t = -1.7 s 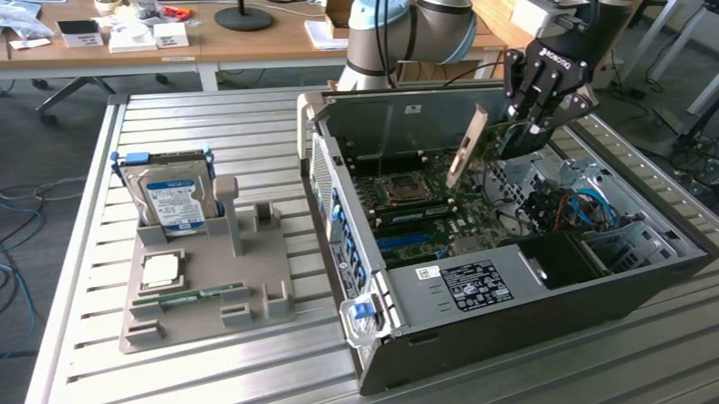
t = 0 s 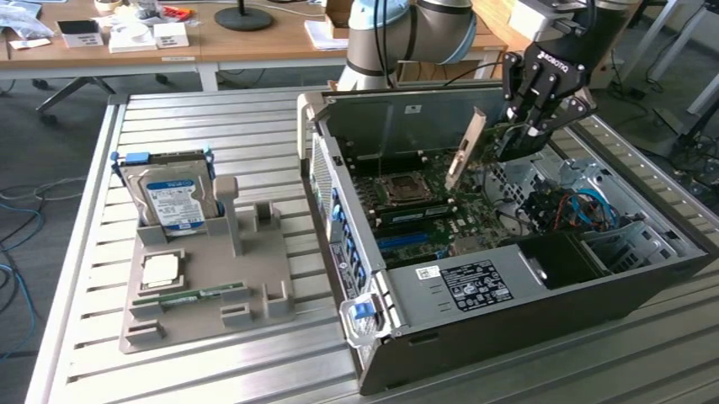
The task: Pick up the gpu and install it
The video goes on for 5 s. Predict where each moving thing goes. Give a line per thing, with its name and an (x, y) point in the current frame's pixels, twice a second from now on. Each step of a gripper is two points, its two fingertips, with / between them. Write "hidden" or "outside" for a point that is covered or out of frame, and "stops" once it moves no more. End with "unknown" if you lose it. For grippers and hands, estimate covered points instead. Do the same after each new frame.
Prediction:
graphics card with metal bracket: (502, 144) (500, 146) (497, 149) (493, 151) (489, 153) (482, 157) (474, 161) (467, 165) (459, 169) (451, 172) (444, 176)
gripper: (512, 137)/(520, 145) (509, 138)/(518, 146) (506, 143)/(514, 151) (503, 145)/(511, 153) (500, 148)/(507, 157) (492, 152)/(499, 160) (486, 156)/(492, 164) (479, 160)/(485, 169) (472, 165)/(478, 174) (464, 169)/(470, 177) (455, 172)/(460, 180)

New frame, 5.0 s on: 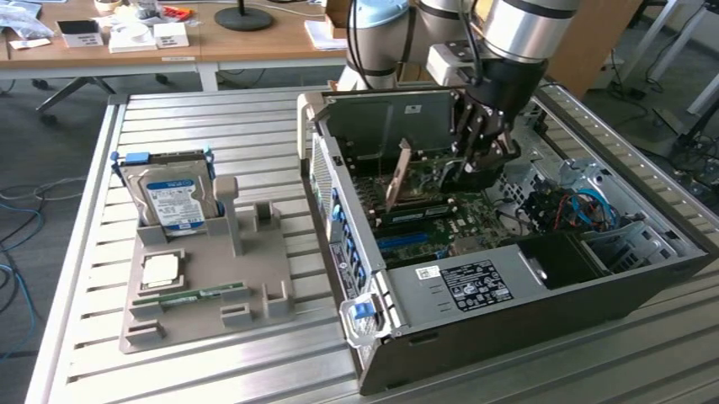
graphics card with metal bracket: (444, 176) (442, 178) (439, 180) (434, 184) (432, 187) (431, 189) (429, 193) (427, 197) (424, 200) stops
gripper: (455, 172)/(460, 180) (454, 173)/(459, 182) (451, 175)/(456, 184) (446, 179)/(451, 188) (445, 180)/(450, 189) (444, 184)/(449, 192) (442, 188)/(447, 197) (440, 191)/(445, 200) (438, 194)/(443, 203) (436, 197)/(441, 206) (435, 199)/(439, 208)

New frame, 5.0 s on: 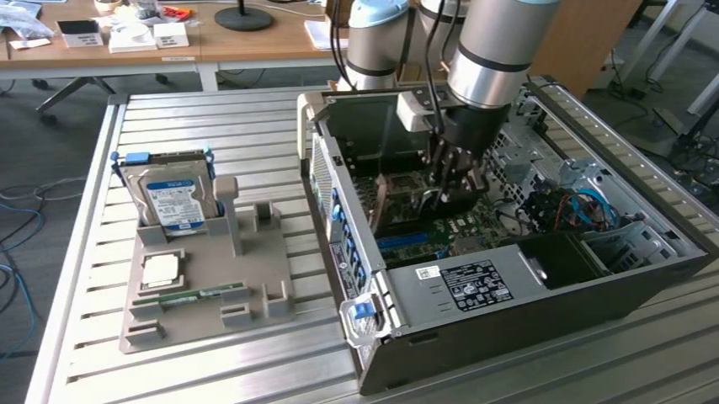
gripper: (435, 199)/(439, 208) (434, 200)/(439, 208) (433, 202)/(438, 211) (433, 203)/(438, 212) (433, 204)/(437, 213) (431, 207)/(436, 216) (431, 207)/(435, 216) (427, 208)/(432, 217) stops

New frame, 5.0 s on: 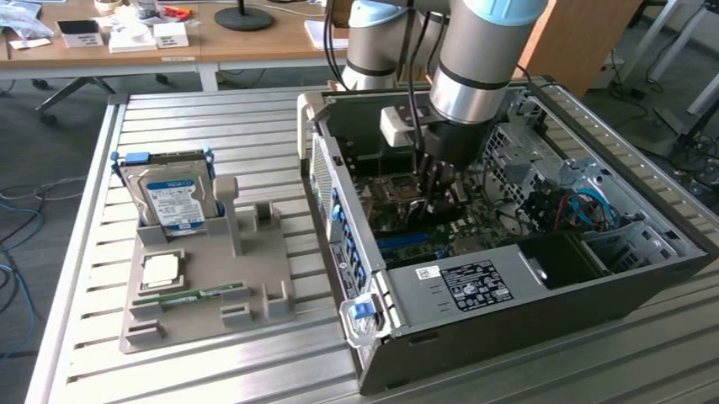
gripper: (422, 209)/(426, 218) (421, 211)/(425, 220) (421, 212)/(425, 221) (420, 213)/(424, 221) (417, 213)/(422, 222) (416, 214)/(420, 222) (415, 214)/(419, 223) (413, 215)/(417, 224) stops

